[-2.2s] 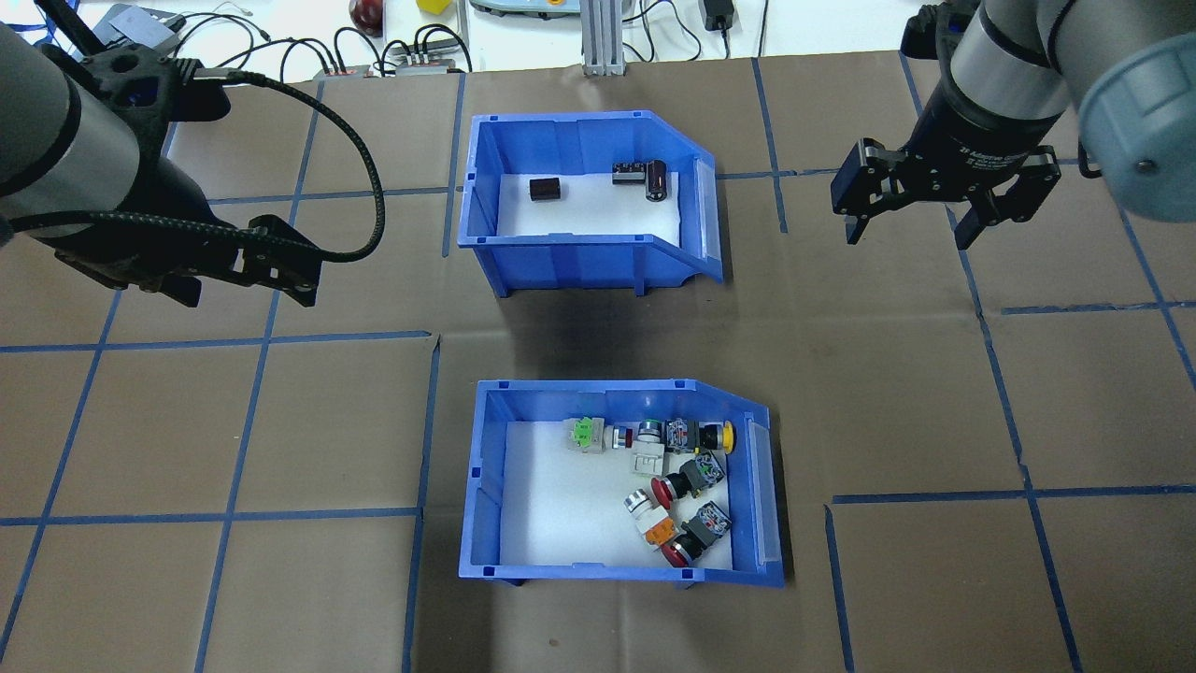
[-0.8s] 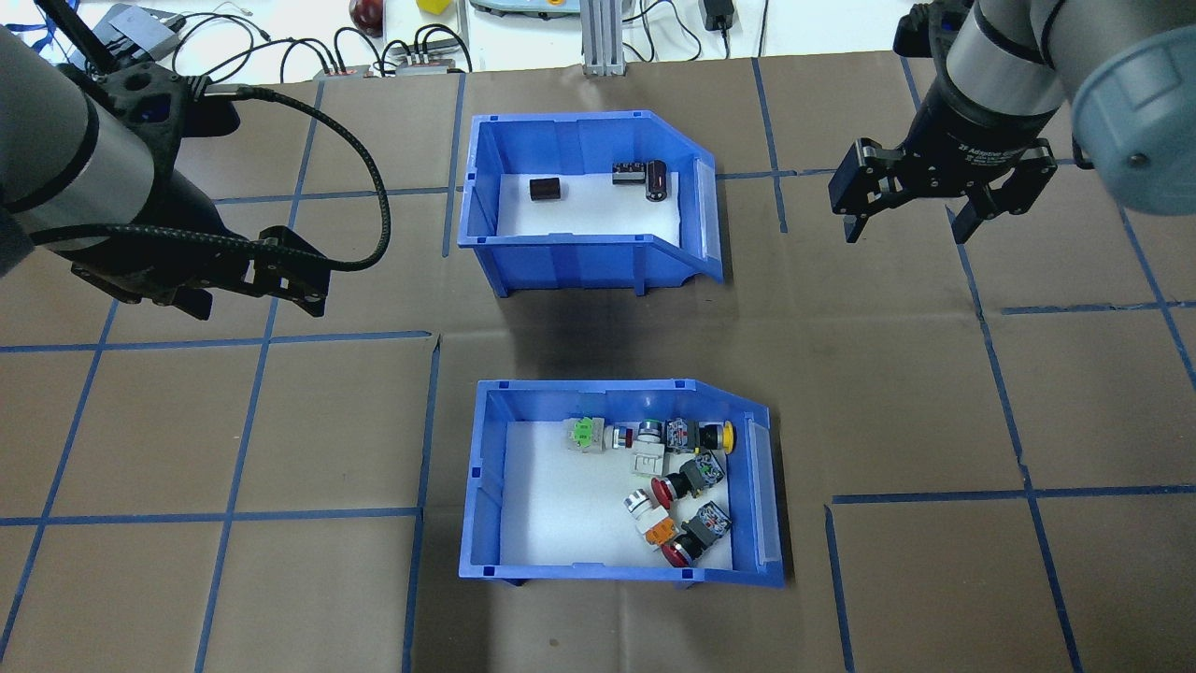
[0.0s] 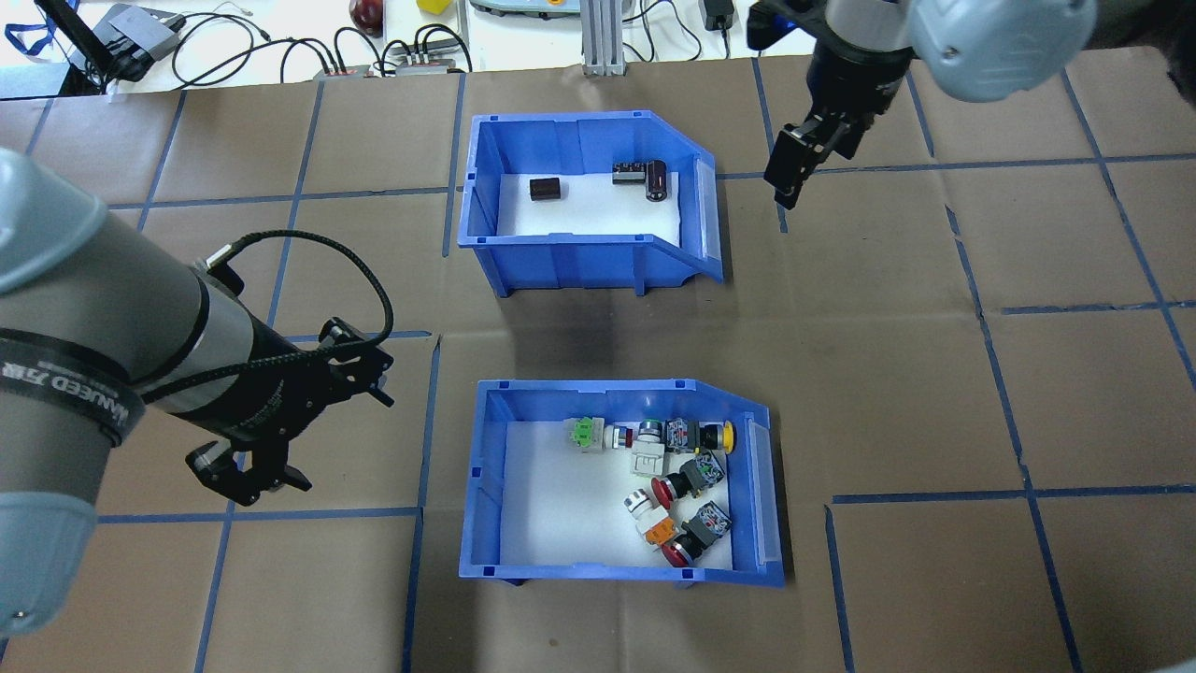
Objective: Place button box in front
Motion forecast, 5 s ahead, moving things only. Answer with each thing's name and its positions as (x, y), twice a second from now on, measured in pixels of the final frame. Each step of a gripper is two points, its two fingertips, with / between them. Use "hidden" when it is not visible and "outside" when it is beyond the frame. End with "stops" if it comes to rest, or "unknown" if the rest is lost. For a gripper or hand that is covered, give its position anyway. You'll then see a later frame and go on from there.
blue bin with push buttons: (619, 482) (619, 482) (619, 482) (619, 482) (619, 482) (617, 482) (570, 441) (495, 373) (525, 246) (576, 201) (607, 191)
blue bin with black capacitors: (591, 202) (591, 202) (591, 202) (591, 202) (591, 202) (594, 196) (652, 150) (753, 106) (895, 147) (981, 216) (1006, 247)
left gripper: (305, 488)/(389, 402) (412, 575)/(457, 472) (472, 604)/(494, 504) (526, 626)/(528, 532) (578, 648)/(576, 555) (579, 623)/(578, 570) (514, 555)/(515, 533) (427, 483)/(430, 462) (446, 327)/(448, 308) (514, 253)/(515, 235) (552, 234)/(552, 217)
right gripper: (785, 206)/(832, 153) (667, 197)/(688, 140) (603, 223)/(615, 158) (545, 252)/(548, 179) (552, 291)/(553, 213) (558, 263)/(558, 220) (624, 201)/(624, 180) (733, 153)/(733, 134) (904, 188)/(902, 169) (1020, 268)/(1017, 249) (1055, 306)/(1051, 288)

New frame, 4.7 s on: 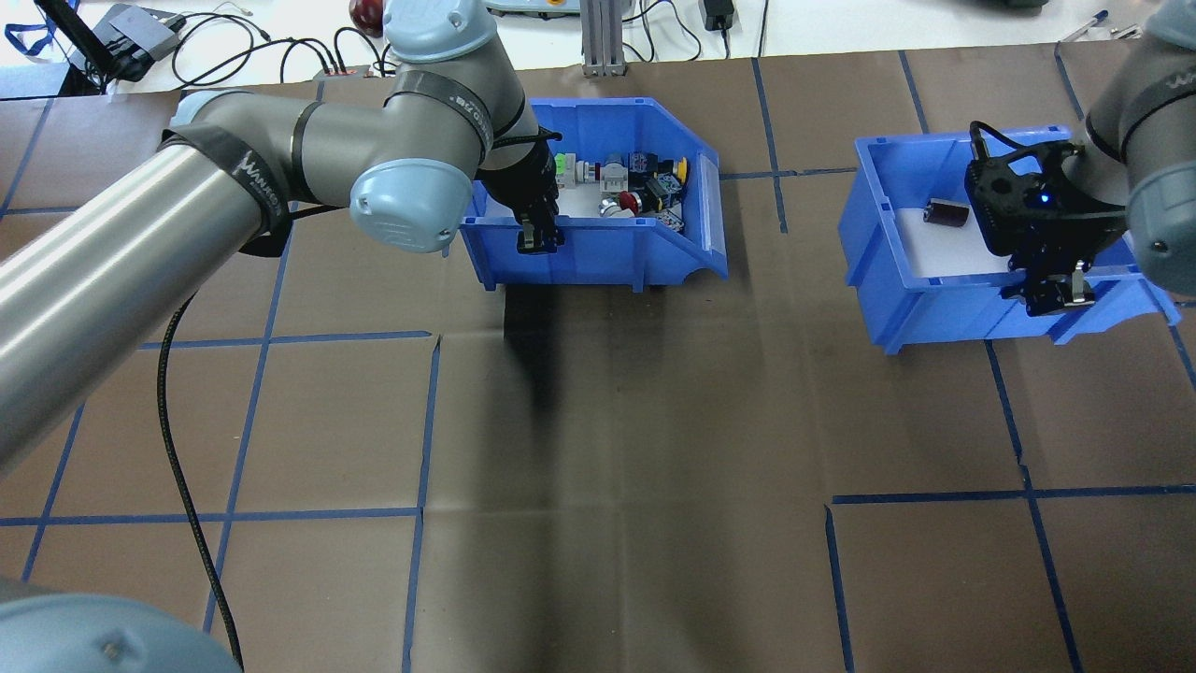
blue bin with push buttons: (592, 194) (611, 193) (622, 204) (615, 206) stops
blue bin with black capacitors: (1002, 239) (1007, 249) (1004, 250) (988, 270) (971, 309) (960, 344) (907, 368) (735, 413) (687, 437) (681, 452) (680, 456)
left gripper: (538, 237)/(538, 221) (557, 235)/(557, 218) (568, 242)/(569, 221) (539, 251)/(551, 208) (458, 265)/(495, 205) (358, 267)/(432, 204) (280, 242)/(382, 213) (253, 245)/(362, 244) (245, 245)/(353, 249) (217, 249)/(327, 253) (203, 244)/(313, 251)
right gripper: (1050, 295)/(1046, 277) (1056, 308)/(1052, 290) (1054, 310)/(1051, 292) (1037, 331)/(1034, 312) (1022, 374)/(1019, 356) (1010, 417)/(1008, 399) (932, 446)/(932, 427) (726, 515)/(726, 495) (674, 546)/(674, 526) (670, 557)/(670, 534) (671, 559)/(671, 497)

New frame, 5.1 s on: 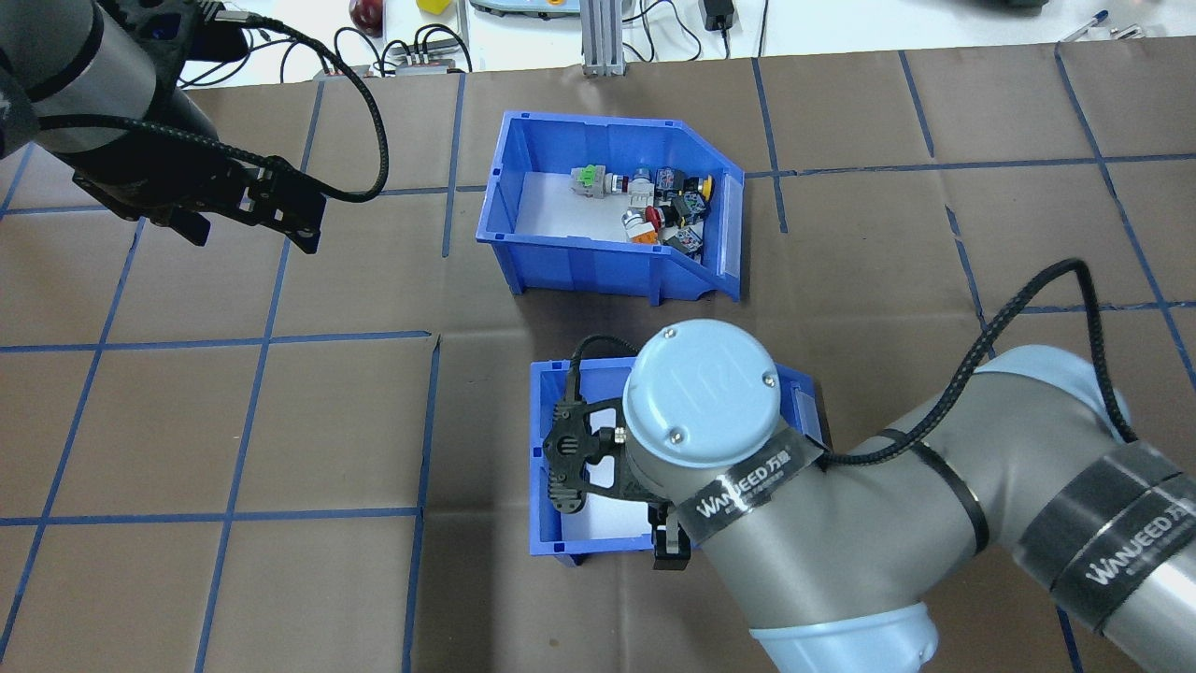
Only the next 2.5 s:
right gripper: (671, 559)/(671, 490) (715, 429)/(734, 357) (789, 315)/(859, 261) (834, 271)/(936, 258) (847, 263)/(957, 263) (848, 262)/(959, 262)

